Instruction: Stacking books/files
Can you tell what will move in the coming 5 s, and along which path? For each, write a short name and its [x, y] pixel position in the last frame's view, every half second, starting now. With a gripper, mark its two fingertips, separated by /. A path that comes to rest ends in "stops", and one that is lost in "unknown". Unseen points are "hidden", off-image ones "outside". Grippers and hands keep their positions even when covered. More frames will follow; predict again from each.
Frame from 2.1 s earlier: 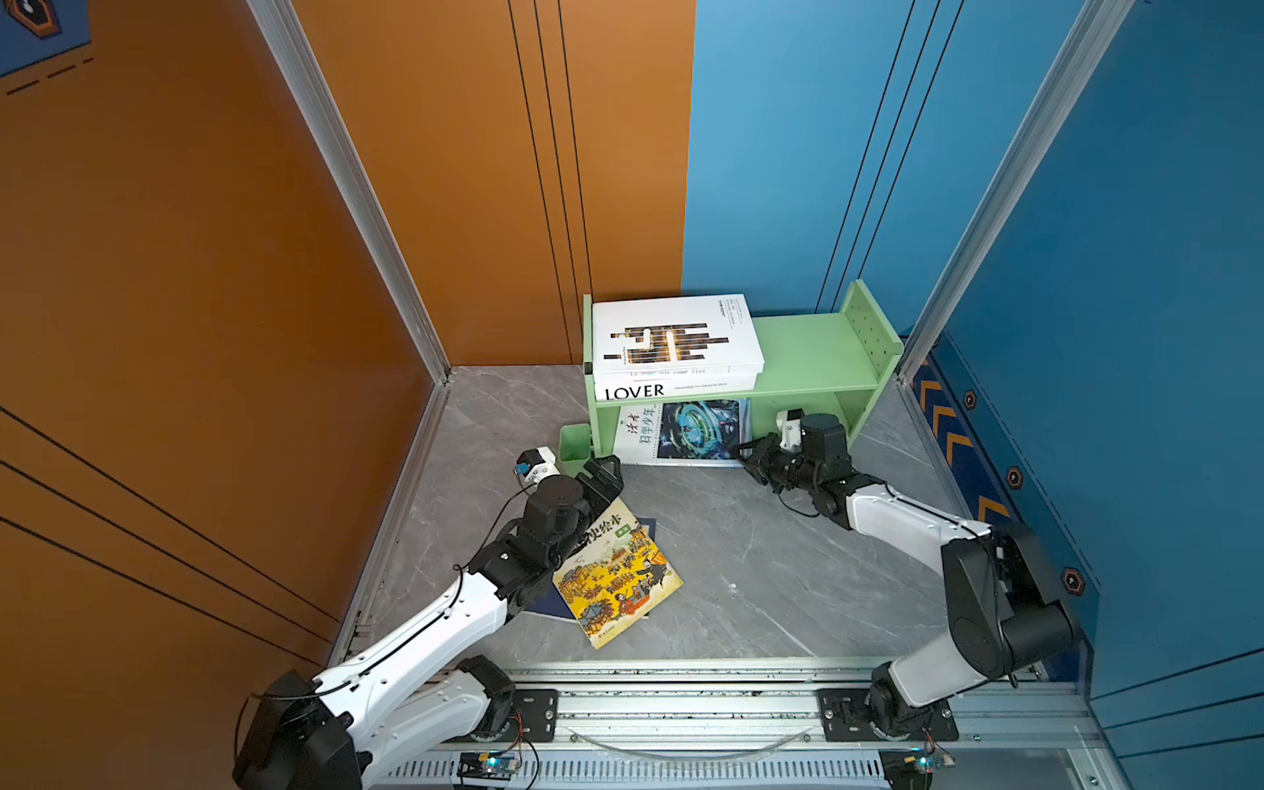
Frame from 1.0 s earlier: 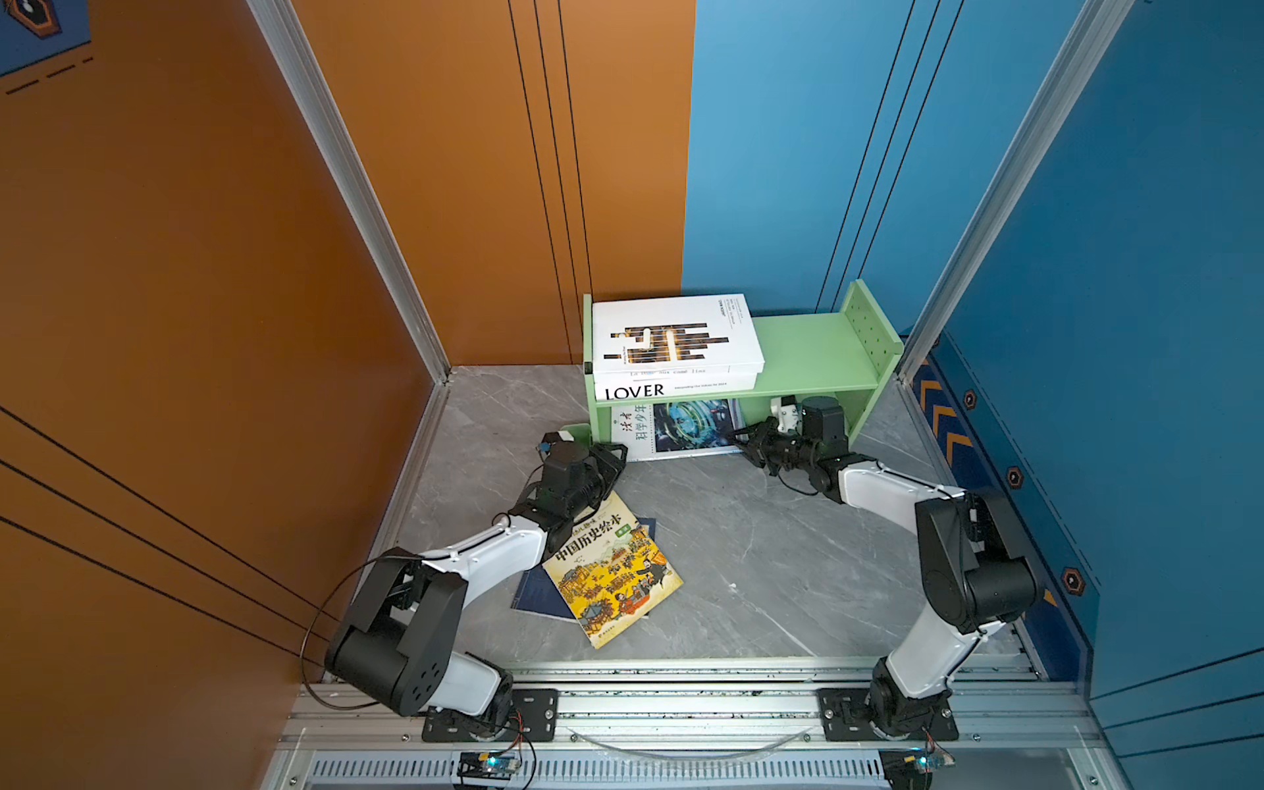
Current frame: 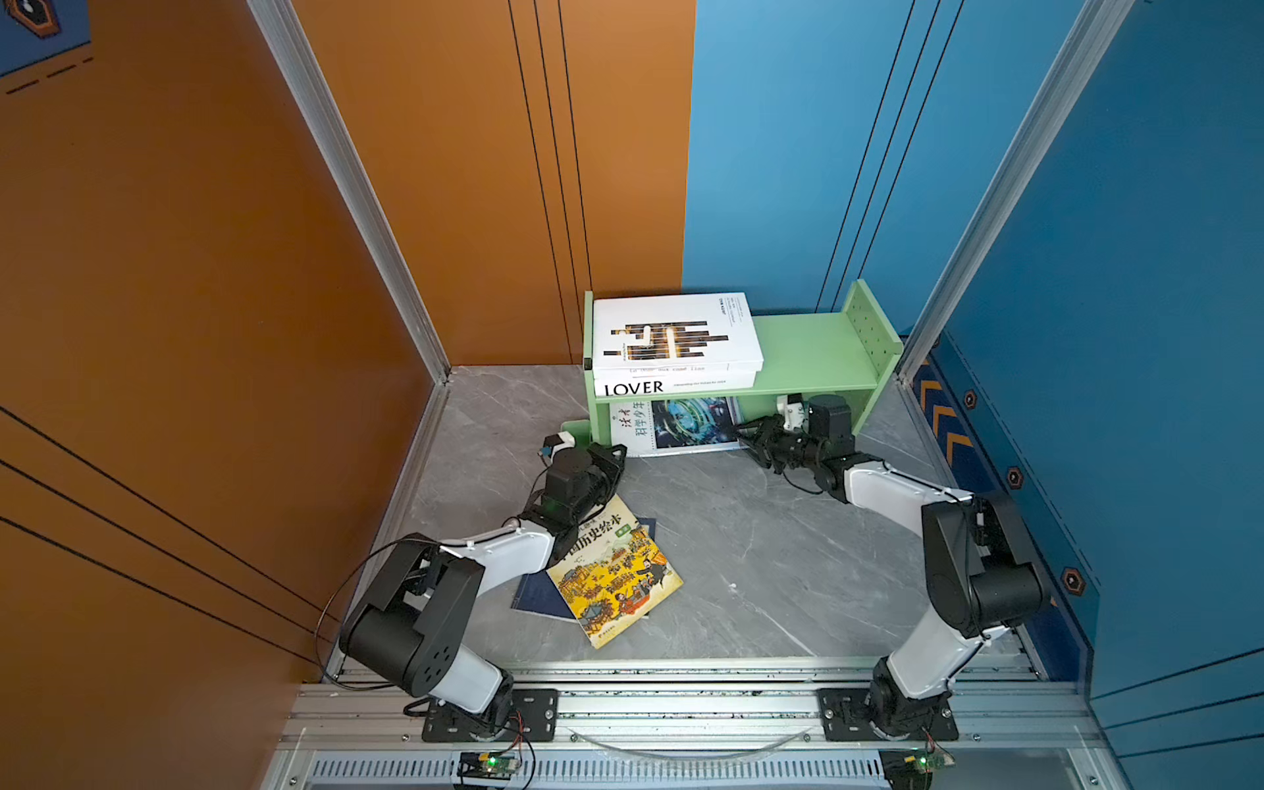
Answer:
yellow picture book: [610, 569] [610, 569] [610, 569] [610, 569] [610, 569] [610, 569] [610, 569] [607, 569] [610, 563] [626, 565] [679, 537]
robot's left gripper: [623, 449]/[623, 447] [624, 446]/[625, 445] [625, 446]/[625, 444] [623, 448]/[626, 439] [609, 458]/[619, 426] [590, 474]/[610, 440] [544, 563]/[573, 529] [547, 592]/[572, 560] [571, 564]/[582, 553] [596, 551]/[597, 550] [652, 551]/[653, 551]
robot's right gripper: [731, 430]/[736, 440] [735, 431]/[743, 445] [746, 445]/[753, 458] [743, 447]/[750, 458] [743, 447]/[749, 458] [741, 440]/[751, 451] [691, 489]/[711, 494] [645, 536]/[668, 536] [638, 544]/[656, 544] [644, 530]/[667, 532] [713, 467]/[742, 475]

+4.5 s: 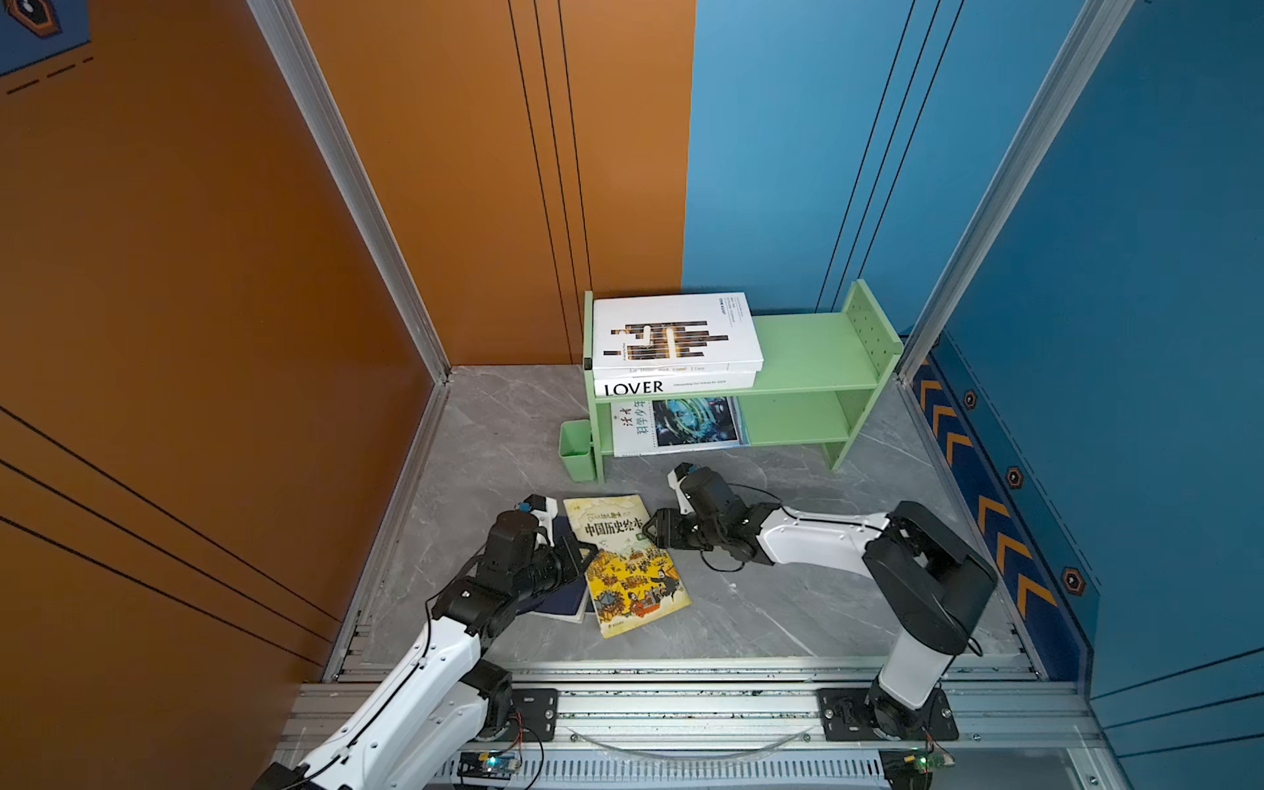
yellow picture book: [626, 565] [679, 537] [732, 509] [780, 468] [839, 420] [824, 481] [784, 548] [754, 527] [744, 501] [736, 487] [717, 462]
robot's left gripper: [596, 551]/[597, 550] [652, 551]/[653, 551] [720, 490]/[721, 490] [724, 446]/[724, 446] [792, 385]/[792, 386] [785, 474]/[786, 474] [743, 539]/[745, 539] [721, 513]/[722, 513] [707, 492]/[709, 491] [700, 492]/[701, 491] [685, 466]/[686, 465]
robot's right gripper: [644, 530]/[667, 532] [713, 467]/[742, 475] [764, 491]/[780, 508] [802, 499]/[805, 506] [811, 495]/[810, 502] [827, 483]/[829, 496] [800, 501]/[804, 524] [779, 485]/[792, 515] [782, 460]/[797, 495] [774, 464]/[789, 501] [766, 448]/[780, 485]

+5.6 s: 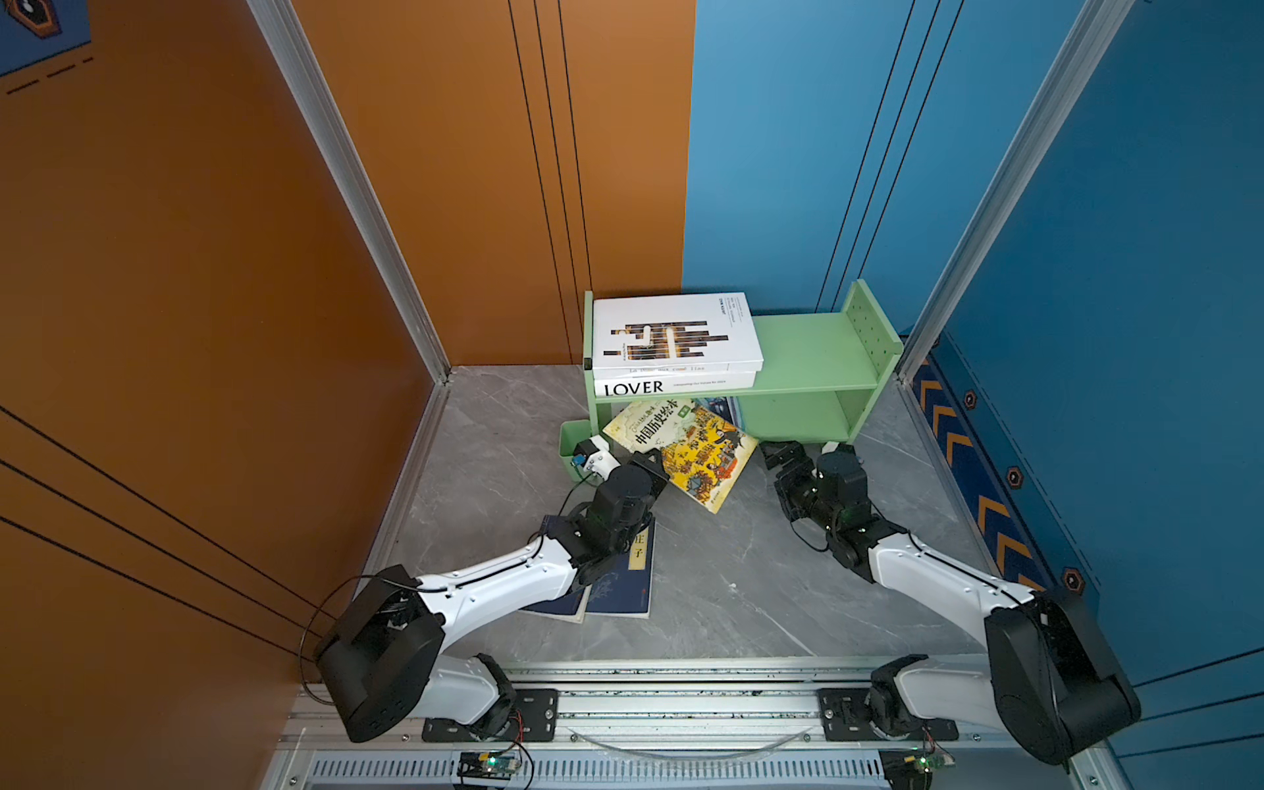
robot's left gripper: [658, 453]/[659, 452] [652, 449]/[652, 448] [657, 451]/[657, 449] [659, 453]/[660, 451] [653, 470]/[661, 450] [605, 479]/[623, 452] [629, 489]/[645, 463] [647, 472]/[648, 468] [639, 458]/[640, 457] [625, 456]/[625, 455] [629, 444]/[630, 443]
robot's right gripper: [761, 444]/[776, 482] [751, 445]/[764, 480] [720, 463]/[726, 488] [707, 473]/[709, 485] [728, 466]/[729, 471] [742, 458]/[744, 463] [742, 460]/[744, 464] [742, 462]/[744, 466] [739, 443]/[744, 452] [730, 444]/[737, 453] [741, 426]/[759, 444]

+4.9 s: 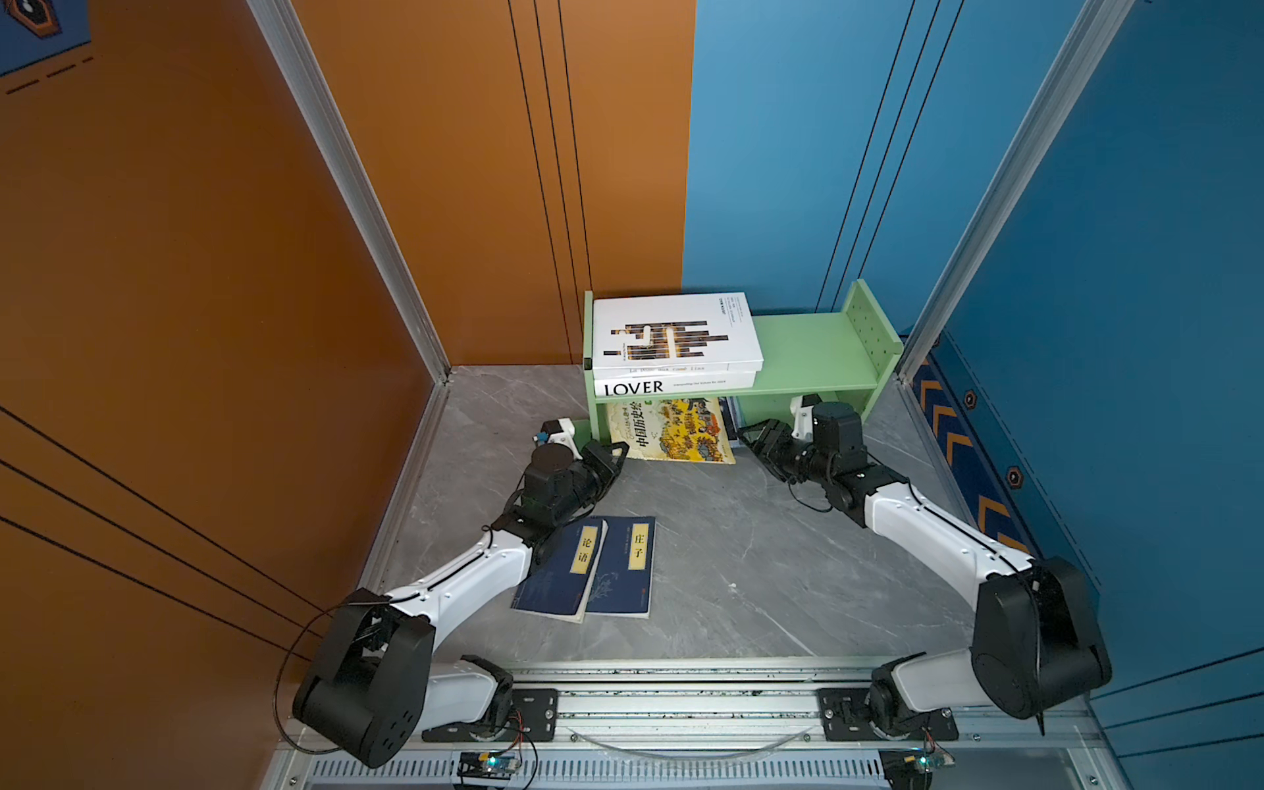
yellow picture book: [668, 425] [677, 417] [681, 409] [685, 409] [689, 409] [693, 413] [695, 415] stops
robot's left gripper: [627, 447]/[627, 446] [638, 439]/[639, 438] [644, 430]/[645, 429] [648, 429]/[648, 428] [658, 431]/[659, 430] [669, 440]/[672, 435] [669, 445]/[671, 441] [669, 447]/[671, 444] [668, 452]/[674, 440] [652, 465]/[663, 442] [666, 466]/[686, 443]
robot's right gripper: [738, 432]/[753, 449] [742, 422]/[767, 431] [734, 428]/[762, 434] [744, 422]/[770, 431] [745, 420]/[769, 430] [750, 415]/[771, 425] [761, 415]/[780, 425] [758, 418]/[776, 427] [758, 424]/[777, 433] [768, 425]/[792, 437] [762, 435]/[784, 455]

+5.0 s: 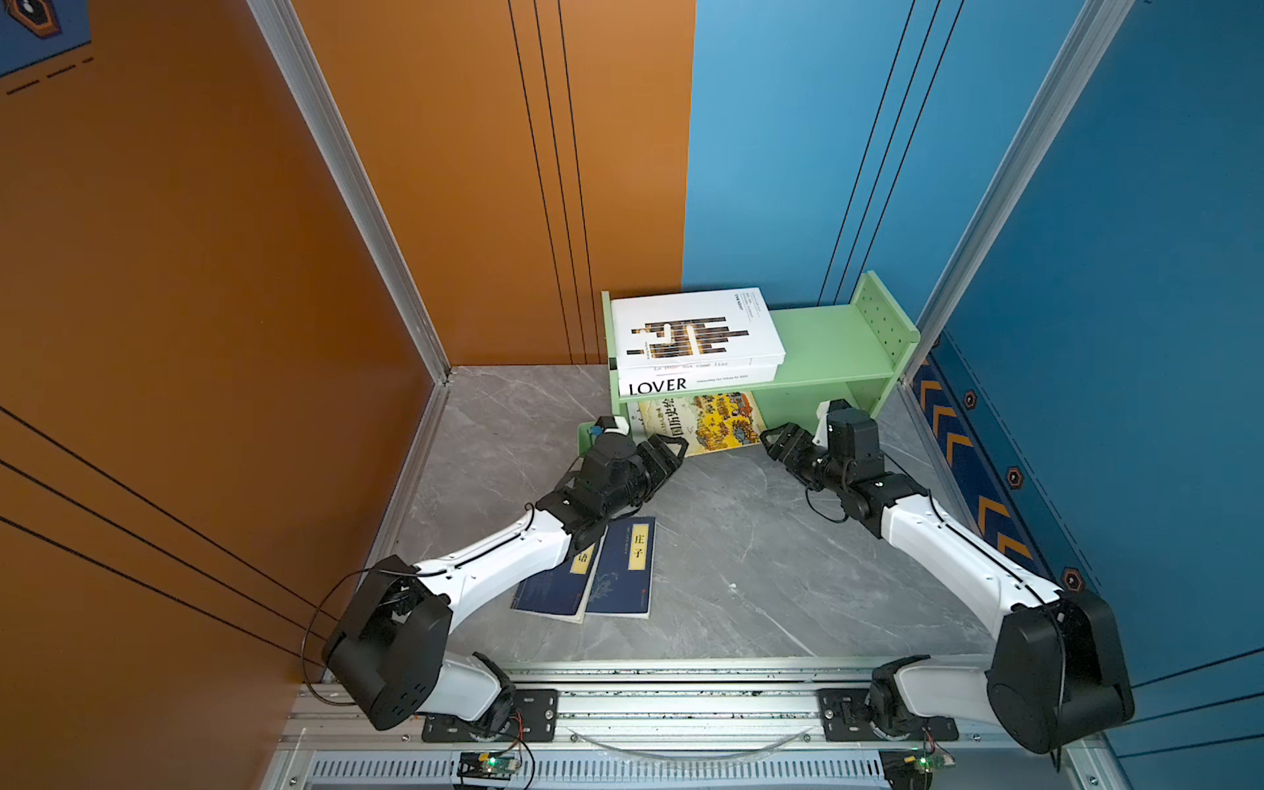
robot's left gripper: [666, 466]/[686, 443] [683, 478]/[711, 458] [684, 477]/[713, 457] [681, 464]/[707, 447] [676, 454]/[701, 437] stops
robot's right gripper: [762, 435]/[784, 455] [727, 443]/[753, 462] [721, 438]/[746, 456] stops

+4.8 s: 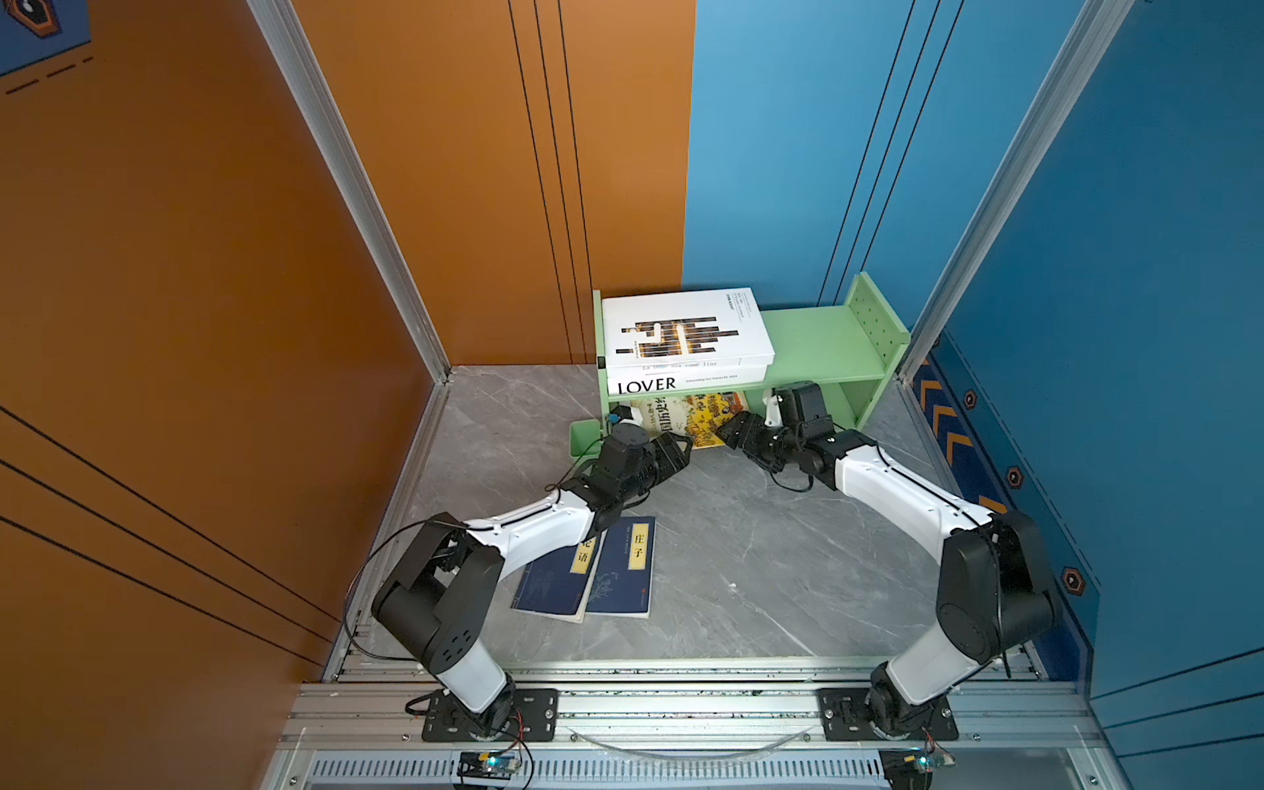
dark blue book: [561, 567] [561, 567] [561, 567] [553, 567] [539, 568] [525, 569] stops
dark blue book: [622, 565] [622, 565] [622, 565] [622, 565] [622, 565] [622, 565] [625, 563] [634, 560] [643, 558] [654, 550] [681, 511]
robot's left gripper: [666, 455]/[690, 440] [671, 456]/[700, 447] [611, 531]/[650, 521] [596, 568]/[642, 553] [581, 573]/[626, 554] [571, 579]/[615, 559] [587, 569]/[627, 549] [604, 559]/[635, 537] [627, 564]/[644, 545] [643, 560]/[646, 558] [664, 526]/[667, 526]
robot's right gripper: [718, 430]/[744, 447] [713, 442]/[740, 457] [690, 476]/[726, 486] [661, 512]/[702, 518] [662, 512]/[703, 519] [657, 532]/[695, 537] [643, 545]/[667, 545] [651, 538]/[668, 536] [644, 535]/[661, 534] [658, 534]/[685, 534] [710, 448]/[744, 457]

